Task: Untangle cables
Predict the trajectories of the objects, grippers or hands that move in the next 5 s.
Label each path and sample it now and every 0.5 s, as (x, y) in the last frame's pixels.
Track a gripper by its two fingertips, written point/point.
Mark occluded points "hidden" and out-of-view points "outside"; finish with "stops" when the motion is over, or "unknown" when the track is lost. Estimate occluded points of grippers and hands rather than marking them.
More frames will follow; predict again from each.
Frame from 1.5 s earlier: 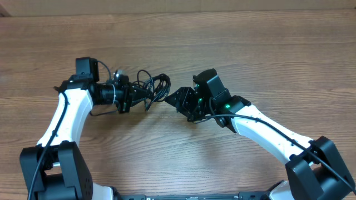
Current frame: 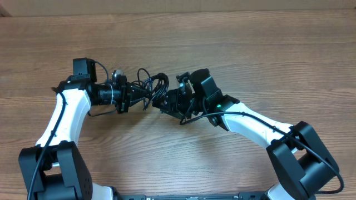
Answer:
black cable bundle: (151, 88) (152, 88) (152, 88) (153, 90) (155, 92) (154, 93) (148, 91) (141, 89) (154, 92) (161, 93) (164, 97)
robot's left gripper: (149, 92)/(149, 92) (150, 92)/(150, 92) (150, 92)/(150, 92) (150, 93)/(150, 93) (149, 93)/(149, 93) (142, 93)/(142, 93) (136, 95)/(136, 95) (134, 90)/(135, 90) (144, 87)/(144, 87) (157, 91)/(157, 91) (150, 91)/(163, 90)
robot's right gripper: (154, 105)/(161, 109) (150, 103)/(157, 108) (149, 101)/(157, 106) (167, 110)/(176, 117) (182, 113)/(192, 121) (207, 108)/(216, 119) (202, 101)/(218, 120) stops

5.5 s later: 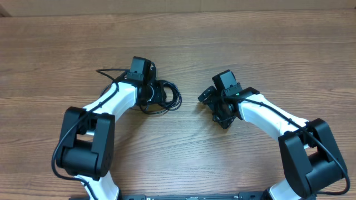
black cable bundle: (164, 97) (164, 96) (162, 92) (160, 85) (158, 81) (158, 80) (155, 77) (155, 77) (155, 77) (157, 78) (158, 80)
robot's left gripper: (156, 98)/(165, 96) (156, 94)/(164, 92) (158, 93)/(158, 93) (164, 81)/(164, 81) (163, 80)/(163, 80) (161, 78)/(161, 78) (157, 73)/(157, 73) (157, 73)/(157, 73) (157, 73)/(158, 73) (157, 73)/(157, 73) (160, 74)/(160, 74)
robot's right gripper: (202, 101)/(218, 119) (202, 101)/(218, 119) (202, 101)/(218, 119) (201, 100)/(217, 118) (200, 94)/(215, 113) (190, 102)/(200, 108) (166, 110)/(179, 110) (151, 96)/(165, 98) (155, 97)/(157, 97) (162, 100)/(162, 100) (163, 98)/(167, 99)

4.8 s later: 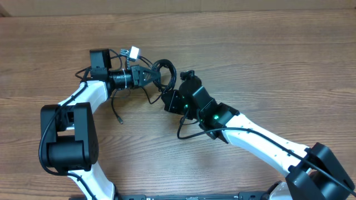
black cable bundle: (157, 80) (158, 79) (162, 79) (163, 79) (163, 79) (164, 81) (165, 82) (167, 83) (169, 84) stops
robot's right gripper: (165, 97)/(165, 97) (159, 105)/(171, 108) (154, 95)/(168, 99) (159, 94)/(163, 95) (157, 93)/(161, 94) (161, 100)/(161, 100) (162, 100)/(162, 100) (171, 98)/(171, 98) (184, 90)/(184, 90) (186, 99)/(190, 103) (186, 113)/(189, 116)

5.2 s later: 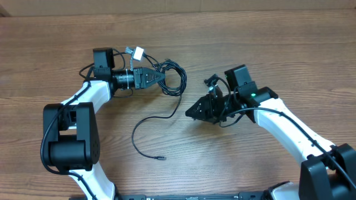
robot's left gripper: (164, 76)/(164, 76) (164, 75)/(164, 75) (164, 75)/(164, 75) (164, 75)/(164, 75) (164, 76)/(165, 76) (165, 77)/(165, 77) (170, 79)/(170, 79) stops
robot's right gripper: (187, 115)/(192, 117) (171, 116)/(181, 117) (175, 107)/(182, 109) (175, 112)/(178, 113) (177, 107)/(177, 107) (175, 100)/(175, 100) (179, 95)/(184, 98) (170, 121)/(182, 124) (177, 118)/(177, 118) (184, 108)/(187, 109) (187, 100)/(199, 103)

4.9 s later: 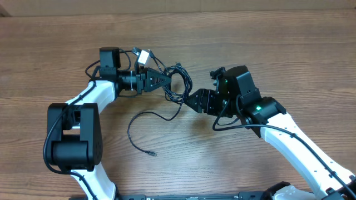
black cable bundle: (172, 90) (178, 94) (180, 96) (179, 99) (175, 106) (174, 109) (178, 103) (176, 102) (174, 103) (173, 103) (174, 101)
robot's left gripper: (171, 80)/(171, 80) (180, 84)/(180, 84) (182, 81)/(181, 88) (169, 75)/(171, 82) (170, 76)/(171, 81) (166, 78)/(172, 79) (162, 82)/(171, 75) (170, 83)/(177, 75) (171, 83)/(176, 76) (172, 79)/(172, 79) (174, 77)/(174, 77)
robot's right gripper: (187, 102)/(200, 105) (183, 93)/(194, 96) (191, 93)/(192, 93) (192, 99)/(192, 99) (183, 109)/(183, 109) (185, 110)/(185, 110) (192, 101)/(192, 101) (186, 102)/(186, 102) (184, 105)/(185, 106) (184, 105)/(184, 105) (184, 102)/(184, 102)

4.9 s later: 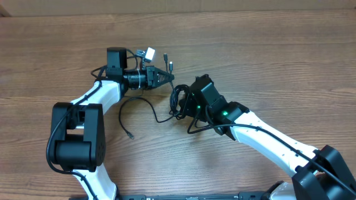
black cable bundle: (172, 102) (179, 94) (184, 91) (187, 91) (190, 92) (183, 92) (174, 99) (177, 102) stops
robot's left gripper: (173, 77)/(173, 77) (177, 78)/(177, 78) (186, 83)/(186, 83) (189, 86)/(191, 86) (181, 81)/(185, 81) (167, 80)/(173, 77) (166, 80)/(173, 77) (166, 79)/(170, 77) (165, 80)/(168, 78) stops
robot's right gripper: (183, 103)/(184, 104) (190, 92)/(190, 92) (194, 89)/(194, 89) (196, 87)/(196, 87) (198, 92)/(198, 92) (192, 92)/(192, 92) (183, 100)/(183, 100) (186, 102)/(187, 102) stops

